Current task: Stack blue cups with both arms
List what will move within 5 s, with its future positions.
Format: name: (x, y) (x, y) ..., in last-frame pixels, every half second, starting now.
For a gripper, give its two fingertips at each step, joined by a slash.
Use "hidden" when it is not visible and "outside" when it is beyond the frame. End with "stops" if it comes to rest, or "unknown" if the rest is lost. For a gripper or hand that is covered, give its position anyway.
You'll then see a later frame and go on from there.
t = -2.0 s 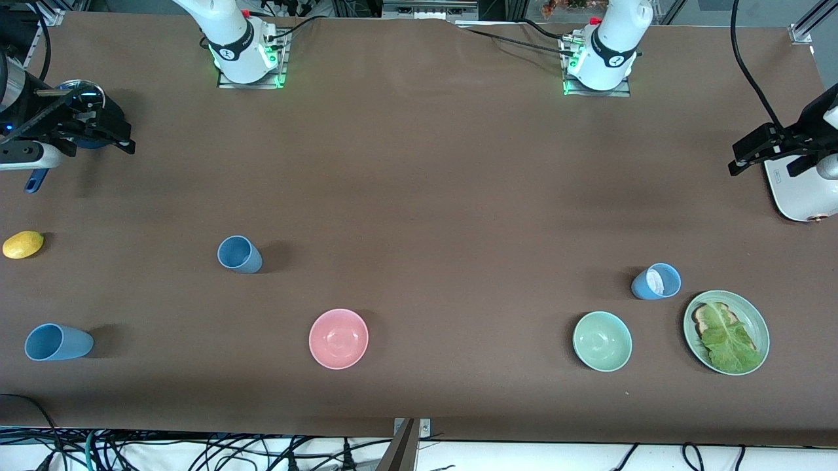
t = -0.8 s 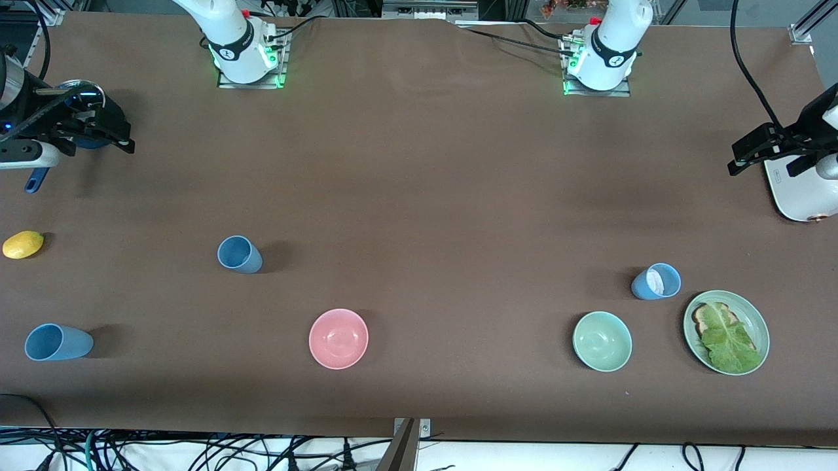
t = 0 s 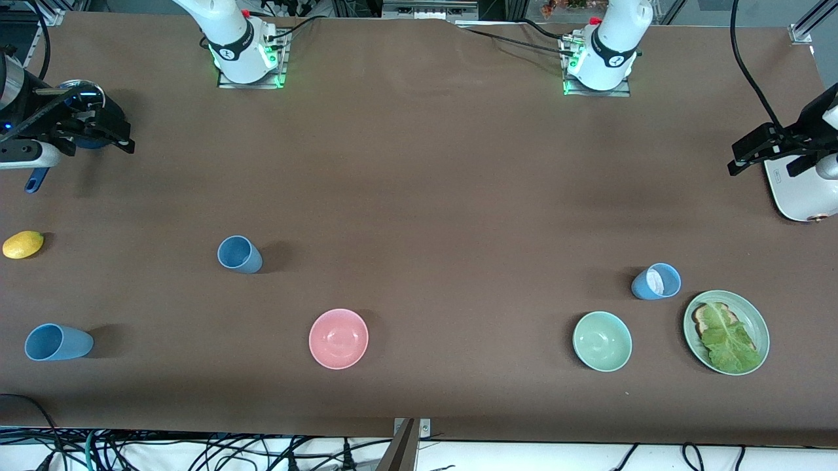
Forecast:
robot's left gripper: (731, 170)/(786, 171) (731, 170)/(786, 171) (724, 181)/(778, 182) (696, 236)/(745, 237) (670, 262)/(714, 264) (666, 268)/(707, 270) (664, 271)/(704, 273) (670, 275)/(709, 277) (669, 283)/(708, 285) (664, 283)/(702, 285) (649, 282)/(683, 284)

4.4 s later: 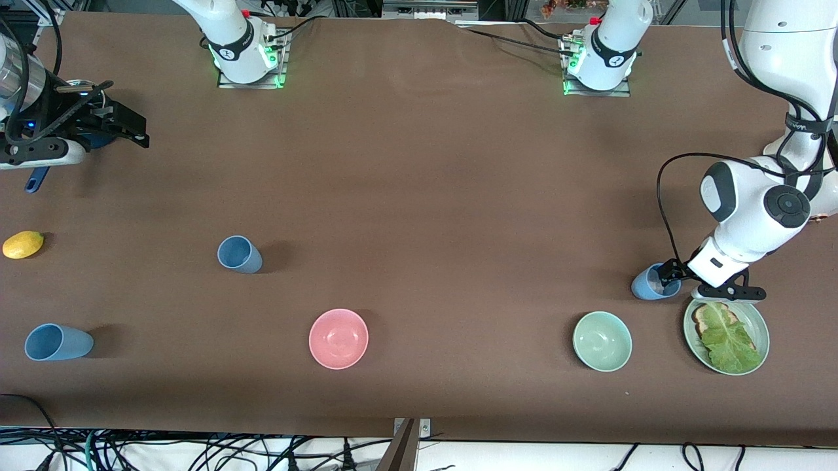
blue cup with pale interior: (656, 281) (656, 281) (655, 280) (655, 280) (653, 284) (633, 277) (584, 261) (529, 242) (480, 222) (449, 219) (437, 221)
robot's left gripper: (665, 283)/(703, 286) (650, 282)/(684, 284) (657, 284)/(669, 285) (663, 286)/(665, 286) (663, 291)/(665, 291) (645, 284)/(647, 284) (600, 268)/(602, 268) (538, 244)/(541, 244) (489, 219)/(491, 218) (458, 217)/(460, 216) (446, 219)/(448, 219)
robot's right gripper: (91, 147)/(145, 143) (92, 147)/(145, 143) (93, 148)/(147, 144) (94, 149)/(147, 145) (97, 154)/(150, 151) (134, 215)/(181, 212) (176, 241)/(198, 239) (196, 252)/(214, 251) (201, 253)/(216, 251) (207, 254)/(222, 253) (209, 254)/(223, 253)

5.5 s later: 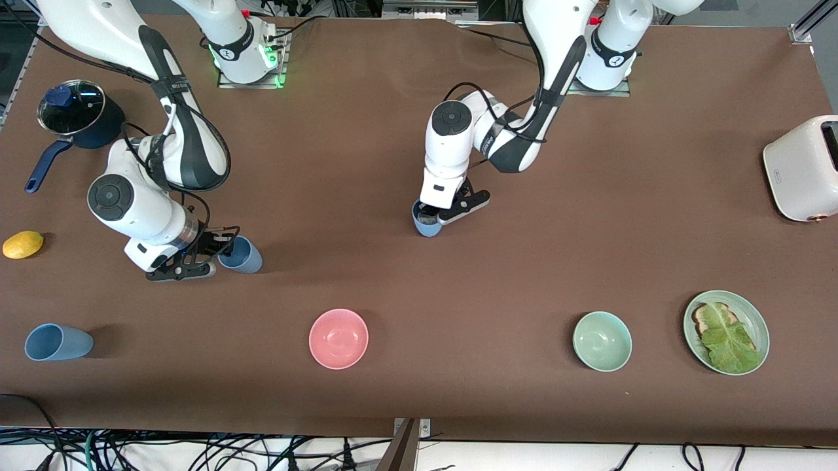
blue cup: (240, 254) (241, 254) (237, 260) (232, 258) (227, 255) (259, 230) (334, 196) (386, 182) (421, 191) (428, 203) (429, 205)
robot's left gripper: (439, 215)/(440, 214) (438, 216)/(440, 216) (428, 221)/(446, 212) (426, 225)/(450, 213) (435, 214)/(460, 200) (459, 203)/(488, 188) (537, 215)/(571, 205) (619, 221)/(657, 217) (679, 214)/(723, 217) (708, 209)/(756, 217) (715, 195)/(765, 205)
robot's right gripper: (212, 254)/(226, 253) (220, 254)/(222, 254) (217, 260)/(218, 260) (212, 264)/(215, 264) (201, 256)/(203, 255) (232, 231)/(234, 231) (315, 196)/(317, 196) (364, 180)/(367, 179) (402, 185)/(404, 185) (406, 198)/(408, 198) (409, 197)/(412, 197)

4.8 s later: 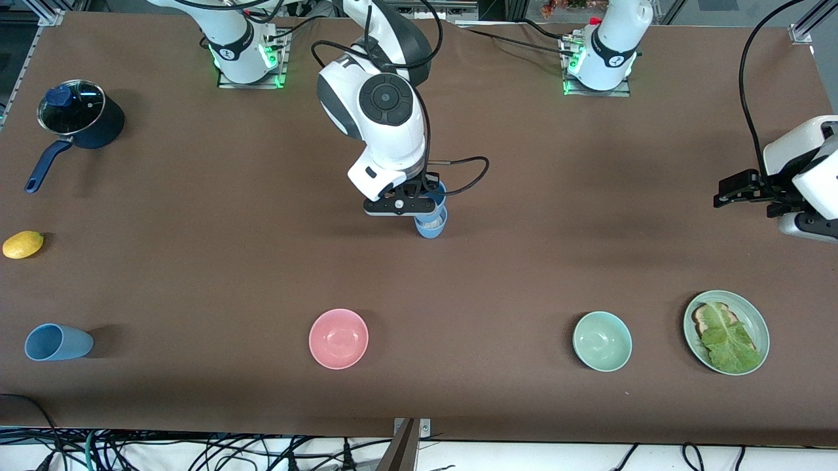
robot's left gripper: (717, 201)/(766, 211) (707, 189)/(756, 200) (700, 181)/(748, 191) (705, 180)/(754, 190) (721, 176)/(774, 185) (725, 174)/(779, 183) (727, 172)/(782, 181) (730, 175)/(784, 177) (728, 176)/(782, 176) stops
robot's right gripper: (407, 197)/(409, 197) (411, 199)/(414, 199) (411, 203)/(413, 203) (410, 204)/(413, 205) (395, 204)/(426, 206) (344, 204)/(387, 208) (211, 174)/(261, 175) (102, 148)/(154, 147) (101, 146)/(152, 144) (109, 148)/(161, 147) (109, 148)/(161, 148)

